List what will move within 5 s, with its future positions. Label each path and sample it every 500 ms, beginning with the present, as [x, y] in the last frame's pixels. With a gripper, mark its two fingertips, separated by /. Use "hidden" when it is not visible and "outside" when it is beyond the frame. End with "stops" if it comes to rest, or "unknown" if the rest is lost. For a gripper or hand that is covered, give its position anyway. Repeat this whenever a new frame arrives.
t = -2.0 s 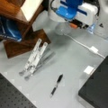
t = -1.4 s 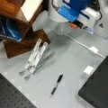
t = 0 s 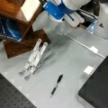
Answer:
robot gripper: [55, 14]/[65, 24] [48, 10]/[56, 20] [43, 7]/[49, 17] [35, 2]/[41, 11] [34, 1]/[40, 11] [34, 0]/[39, 10] [35, 0]/[39, 10] [35, 0]/[39, 9] [34, 0]/[38, 8] [35, 0]/[39, 8] [35, 1]/[38, 7]

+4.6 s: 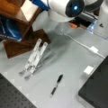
cream-colored book: [32, 4] [32, 4] [32, 4] [33, 4] [35, 7] [40, 11] [45, 17] [47, 25] [47, 34] [43, 36] [41, 37]
robot gripper: [35, 0]/[39, 8] [35, 1]/[38, 7] [36, 2]/[38, 5] [37, 3]/[38, 5] [40, 5]/[41, 7] [46, 8]/[46, 11] [50, 14]/[51, 16] [52, 21]/[53, 24] [52, 30]/[53, 33] [49, 34]/[49, 37] [47, 36]/[47, 39]

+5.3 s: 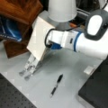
cream-colored book: [40, 38] [39, 41] [39, 44] [37, 48] [35, 53] [33, 57] [33, 58] stops
robot gripper: [46, 37]/[46, 40] [46, 40]/[46, 43] [46, 43]/[46, 46] [46, 43]/[46, 48] [46, 42]/[47, 49] [47, 40]/[47, 51] [52, 36]/[54, 47] [59, 31]/[62, 41] [66, 26]/[73, 37] [75, 27]/[85, 37] [81, 28]/[93, 36]

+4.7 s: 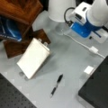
robot gripper: [78, 28]/[90, 38] [82, 27]/[95, 35] [86, 27]/[99, 33] [87, 27]/[101, 33] [86, 27]/[100, 32] [89, 29]/[97, 31] [92, 31]/[94, 32] [94, 34]/[96, 35] [93, 37]/[95, 38] [92, 43]/[94, 43] [92, 46]/[94, 46]

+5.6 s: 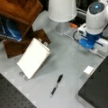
robot gripper: [91, 49]/[93, 49] [90, 50]/[92, 50] [91, 46]/[93, 46] [91, 41]/[93, 42] [90, 37]/[94, 39] [86, 32]/[95, 37] [83, 30]/[96, 35] [79, 31]/[94, 35] [75, 35]/[89, 38] [72, 44]/[85, 45] [71, 52]/[83, 53]

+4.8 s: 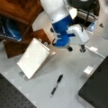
robot gripper: [71, 50]/[83, 51] [71, 56]/[82, 56] [72, 63]/[83, 62] [75, 64]/[85, 63] [78, 65]/[89, 63] [82, 66]/[93, 63] [83, 68]/[94, 64] [84, 69]/[95, 66] [86, 71]/[97, 67] [87, 72]/[98, 68] [87, 73]/[99, 69]

